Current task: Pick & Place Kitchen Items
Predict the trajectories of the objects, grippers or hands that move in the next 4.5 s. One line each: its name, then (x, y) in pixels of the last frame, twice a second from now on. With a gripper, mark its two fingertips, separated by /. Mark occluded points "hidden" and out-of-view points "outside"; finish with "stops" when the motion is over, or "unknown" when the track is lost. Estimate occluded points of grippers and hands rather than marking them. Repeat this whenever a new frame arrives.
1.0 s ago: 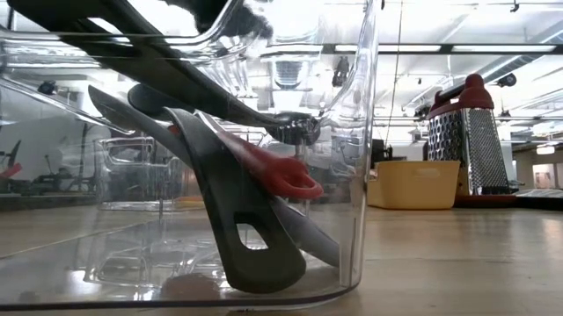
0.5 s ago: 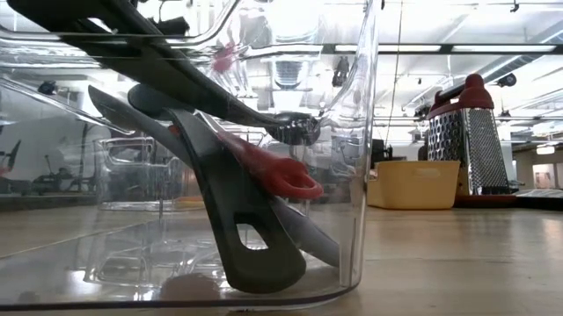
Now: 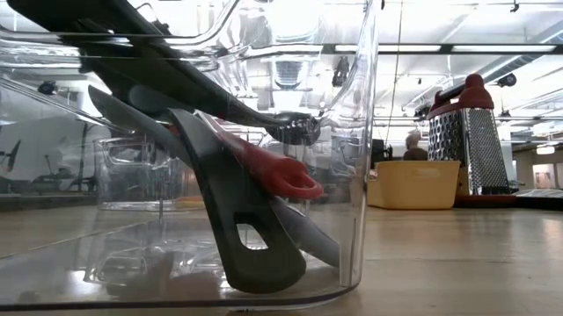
robot's left gripper: (172, 149)/(173, 149) (171, 145)/(177, 144) (177, 71)/(178, 70) (163, 41)/(163, 41) (137, 47)/(136, 47) (128, 47)/(128, 47) (129, 51)/(128, 50) (130, 56)/(130, 55) stops
robot's right gripper: outside (335, 6)/(348, 12) (348, 48)/(348, 48) (361, 67)/(361, 67) (382, 73)/(382, 73) (422, 77)/(422, 77) (439, 74)/(439, 74) (437, 81)/(437, 81) stops

